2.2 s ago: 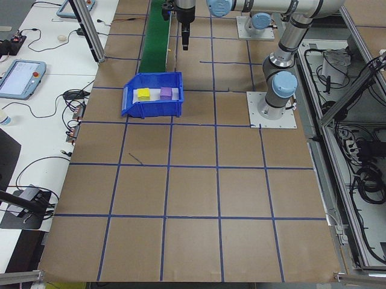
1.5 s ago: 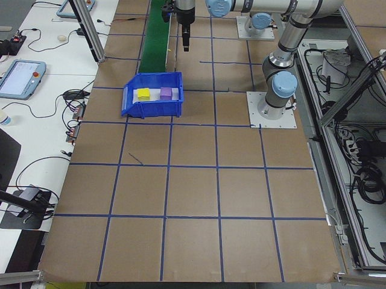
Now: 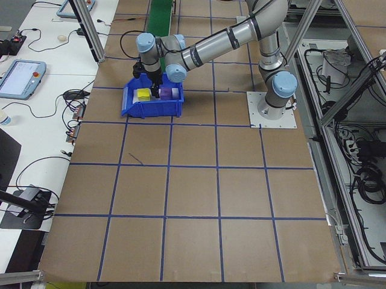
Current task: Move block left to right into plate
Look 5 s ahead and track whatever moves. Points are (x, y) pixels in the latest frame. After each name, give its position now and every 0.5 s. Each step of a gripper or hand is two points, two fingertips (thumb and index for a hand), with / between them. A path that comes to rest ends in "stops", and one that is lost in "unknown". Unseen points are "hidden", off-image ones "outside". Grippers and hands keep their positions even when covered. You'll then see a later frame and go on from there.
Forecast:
purple block: (166, 93) (164, 92) (162, 91) (159, 83) (155, 69) (150, 55) (151, 57) (152, 59) (153, 60) hidden hidden
left gripper: (156, 99)/(157, 93) (157, 97)/(157, 91) (157, 95)/(158, 90) (155, 86)/(156, 81) (150, 72)/(151, 67) (145, 58)/(147, 53) (145, 58)/(147, 52) (145, 57)/(147, 51) (145, 57)/(147, 50) (142, 73)/(144, 66) (139, 89)/(141, 81)

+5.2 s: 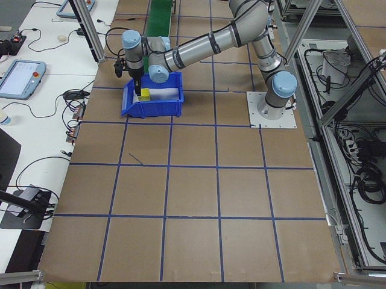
yellow block: (144, 95) (144, 95) (145, 84) (147, 73) (149, 68) (151, 63) (152, 61) (152, 61) (153, 58) (153, 54) (153, 51)
left gripper: (138, 96)/(139, 89) (143, 100)/(144, 93) (146, 89)/(146, 83) (148, 76)/(148, 71) (149, 71)/(150, 66) (150, 67)/(151, 62) (151, 65)/(151, 59) (151, 65)/(151, 59) (158, 62)/(159, 55) (167, 58)/(167, 52) (177, 50)/(177, 44)
human hand: outside (1, 28)/(3, 24) (5, 31)/(9, 29) (10, 35)/(15, 35) (11, 35)/(16, 34) stops

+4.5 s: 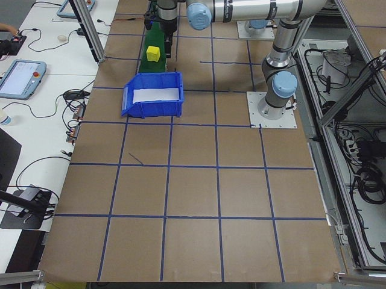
yellow block: (153, 54) (153, 50) (154, 47) (155, 44) (155, 40) (156, 37) (156, 33) (157, 30) (157, 26) (157, 24) (158, 21)
left gripper: (168, 58)/(168, 51) (178, 49)/(178, 43) (182, 48)/(182, 41) (186, 47)/(186, 41) (188, 46)/(188, 40) (187, 46)/(187, 40) (186, 46)/(186, 41) (185, 48)/(185, 43) (184, 51)/(184, 45) stops

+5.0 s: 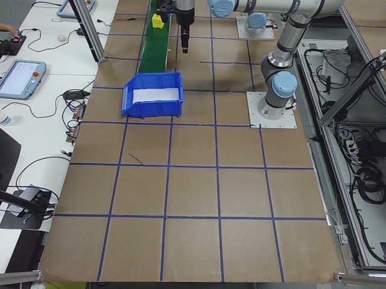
yellow block: (158, 21) (158, 19) (159, 13) (160, 4) hidden hidden hidden hidden hidden hidden hidden

